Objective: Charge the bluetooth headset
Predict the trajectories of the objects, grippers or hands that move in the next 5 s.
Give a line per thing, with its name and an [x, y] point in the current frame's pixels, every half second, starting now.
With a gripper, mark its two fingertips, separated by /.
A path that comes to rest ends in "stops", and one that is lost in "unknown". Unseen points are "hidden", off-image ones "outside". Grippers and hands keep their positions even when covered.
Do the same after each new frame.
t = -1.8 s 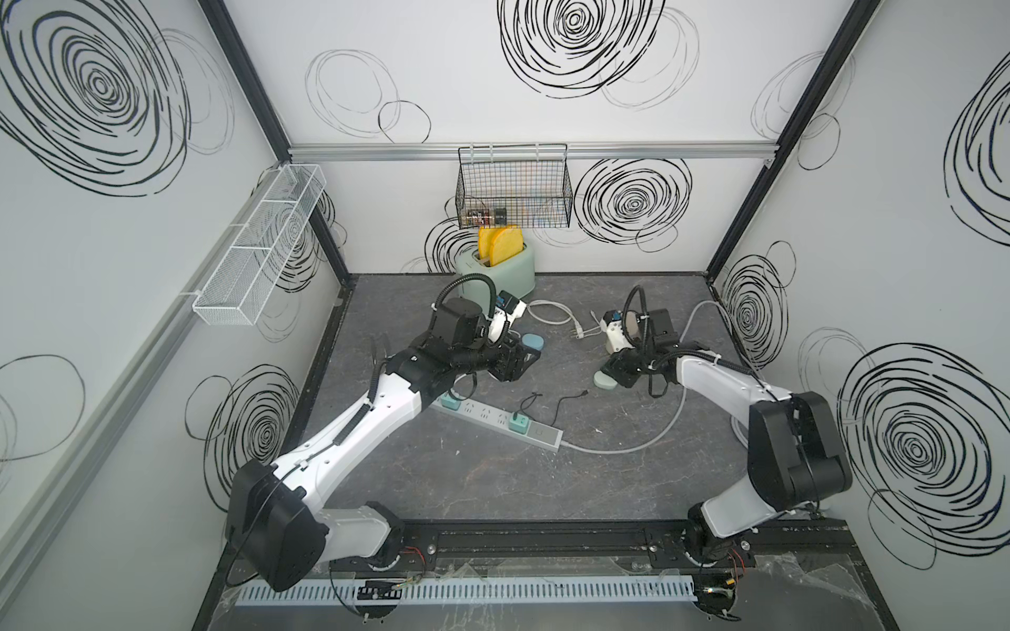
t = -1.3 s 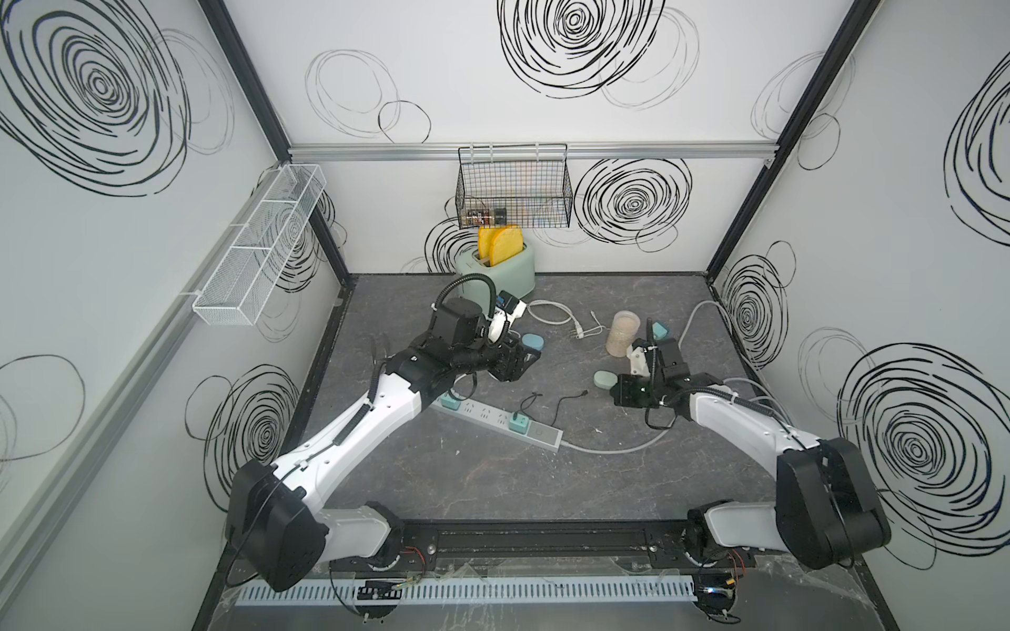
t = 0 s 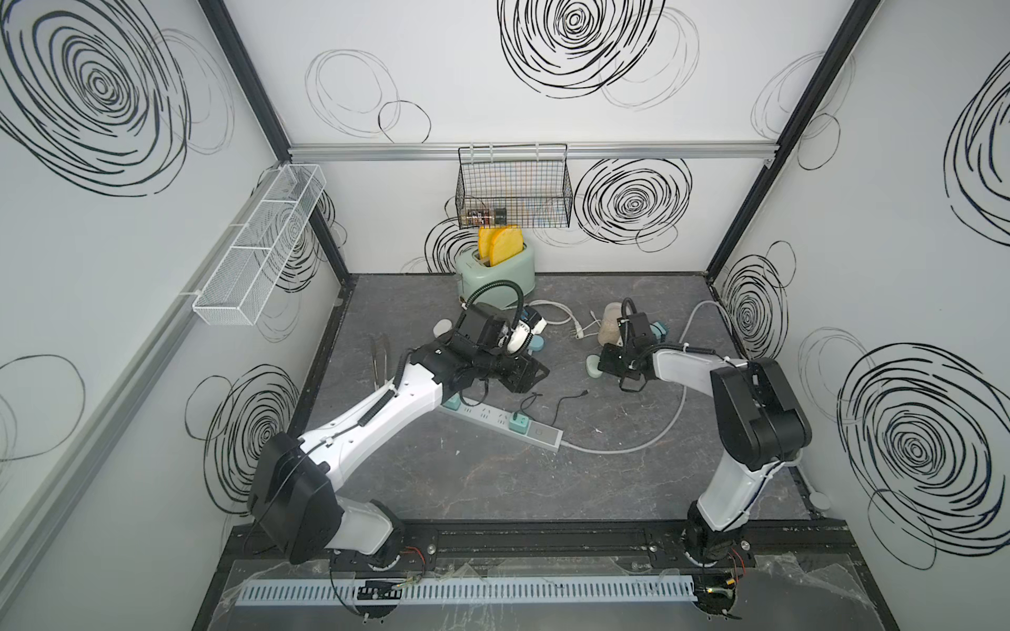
mint green earbud case: [595, 366] [592, 364] hidden hidden hidden hidden [597, 358] [605, 369] [615, 377] [621, 377] [628, 377]
left gripper: [549, 371]/[537, 385] [549, 369]/[537, 383] [549, 369]/[537, 383] [549, 369]/[537, 383] [549, 369]/[537, 383] [549, 369]/[537, 383] [549, 369]/[537, 383] [560, 380]/[548, 393] [572, 389]/[560, 401] [580, 390]/[566, 403] [589, 391]/[573, 405]
right gripper: [600, 357]/[598, 372] [592, 355]/[590, 372] [586, 355]/[585, 372] [584, 355]/[582, 372] [584, 355]/[582, 372] [584, 355]/[582, 372] [590, 352]/[589, 368] [601, 365]/[605, 378] [610, 375]/[618, 386] [616, 374]/[624, 386] [622, 374]/[630, 386]

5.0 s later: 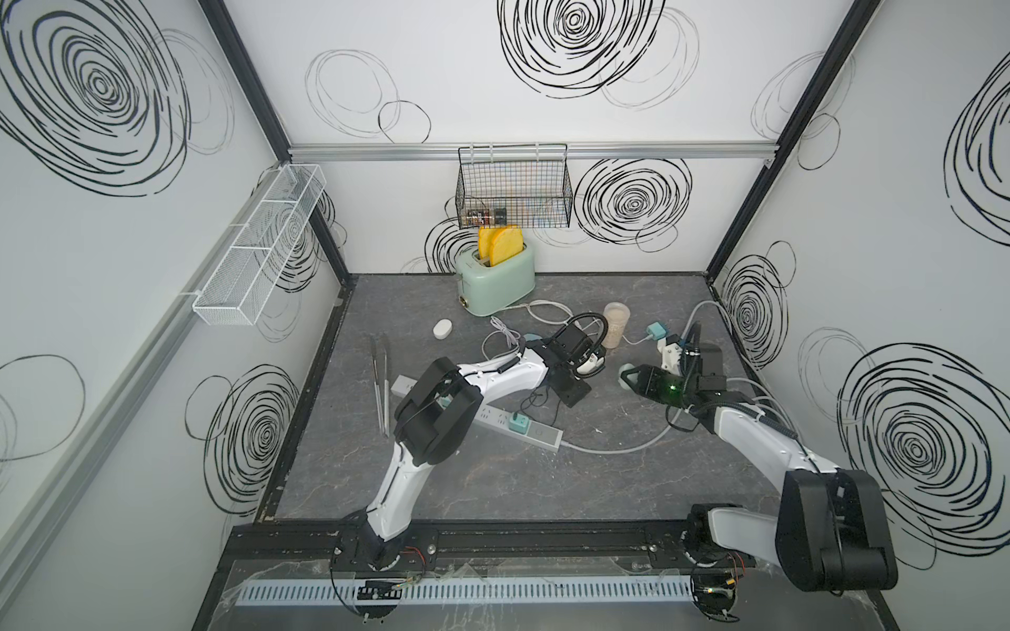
mint green earbud case: [628, 377] [630, 377] [631, 377] [631, 377] [633, 377] [633, 377] [619, 374] [602, 369] [578, 360] [567, 357] [565, 355]
black charging cable: [549, 405] [549, 405] [549, 405] [549, 405] [549, 405] [550, 405] [541, 404] [529, 403] [522, 399] [529, 398] [530, 396]
left gripper: [589, 391]/[573, 405] [591, 393]/[575, 407] [593, 394]/[578, 409] [595, 396]/[581, 409] [595, 399]/[584, 410] [596, 403]/[588, 411] [580, 394]/[574, 400] [560, 381]/[556, 386] [544, 372]/[541, 377] [554, 374]/[552, 379] [557, 371]/[554, 375]
right gripper: [622, 374]/[630, 386] [623, 374]/[631, 386] [625, 374]/[633, 386] [625, 374]/[633, 386] [626, 374]/[634, 386] [628, 374]/[634, 386] [614, 374]/[622, 380] [597, 374]/[607, 371] [574, 368]/[585, 361] [563, 364]/[574, 358] [562, 364]/[573, 358]

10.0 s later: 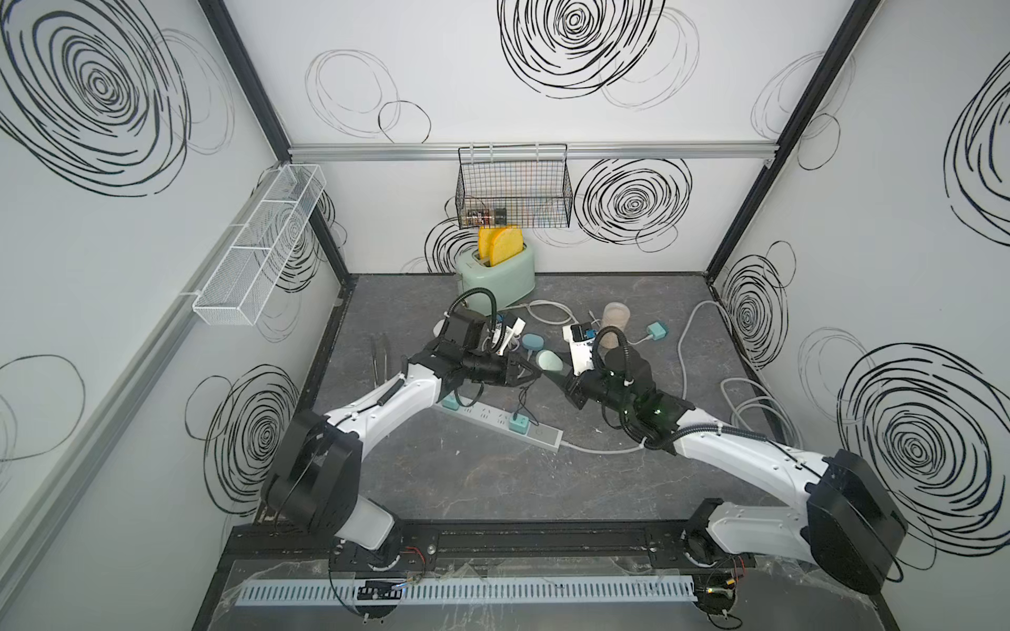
mint green earbud case: [549, 361] [548, 360] [565, 364] [570, 362] [575, 361] [579, 359] [581, 357] [583, 355] [584, 355] [578, 354] [572, 354]
left gripper: [541, 372]/[540, 377] [540, 369]/[537, 375] [526, 334]/[518, 349] [517, 353]/[510, 365] [514, 372]/[508, 382] [521, 384]/[513, 393] [524, 386]/[517, 394] [528, 388]/[522, 394] [530, 380]/[526, 386] [535, 362]/[533, 367] [543, 364]/[541, 369]
right gripper: [544, 371]/[557, 364] [543, 369]/[555, 363] [559, 372]/[573, 366] [565, 370]/[578, 364] [570, 369]/[583, 362] [574, 367]/[586, 361] [575, 365]/[589, 360] [577, 363]/[591, 358] [578, 363]/[592, 358] [573, 362]/[585, 356] [567, 363]/[579, 356]

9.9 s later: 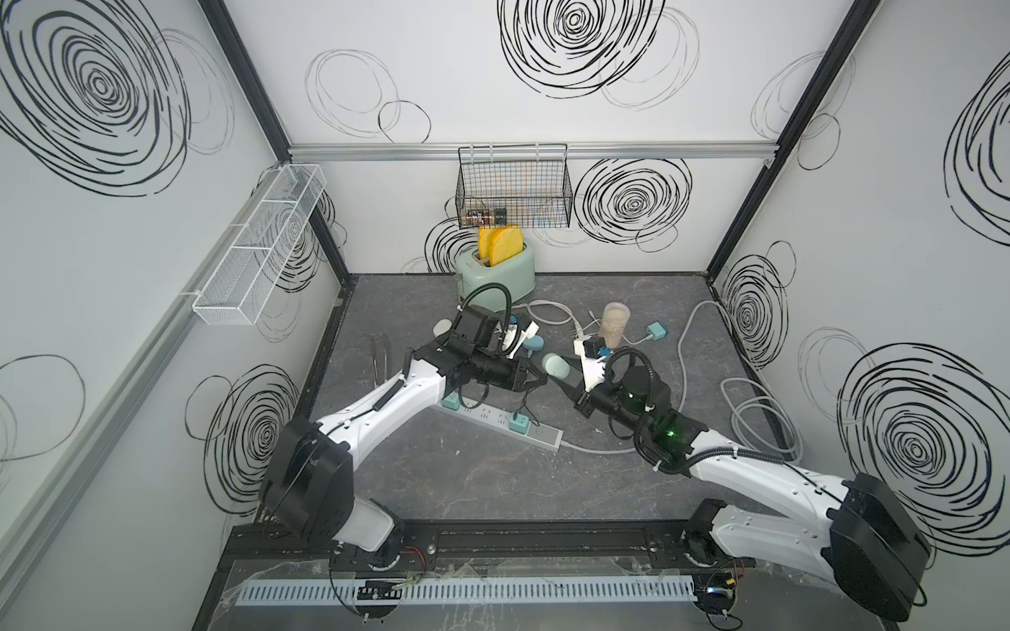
mint green earbud case: [555, 366] [554, 368] [553, 371] [555, 370] [560, 364] [562, 361] [562, 361] [567, 361] [572, 360] [581, 363] hidden
left gripper: [548, 377]/[546, 382] [547, 362]/[545, 368] [546, 348]/[544, 355] [547, 348]/[544, 355] [549, 371]/[546, 375] [549, 375]/[546, 380] [551, 377]/[548, 382] [543, 361]/[538, 370] [536, 345]/[528, 358] [527, 334]/[519, 349] [526, 341]/[517, 356]
right gripper: [552, 377]/[565, 368] [551, 378]/[563, 370] [549, 379]/[561, 372] [550, 378]/[563, 372] [555, 372]/[570, 366] [557, 369]/[571, 363] [557, 371]/[571, 363] [562, 370]/[576, 363] [566, 368]/[580, 363] [574, 371]/[589, 364] [581, 378]/[590, 380]

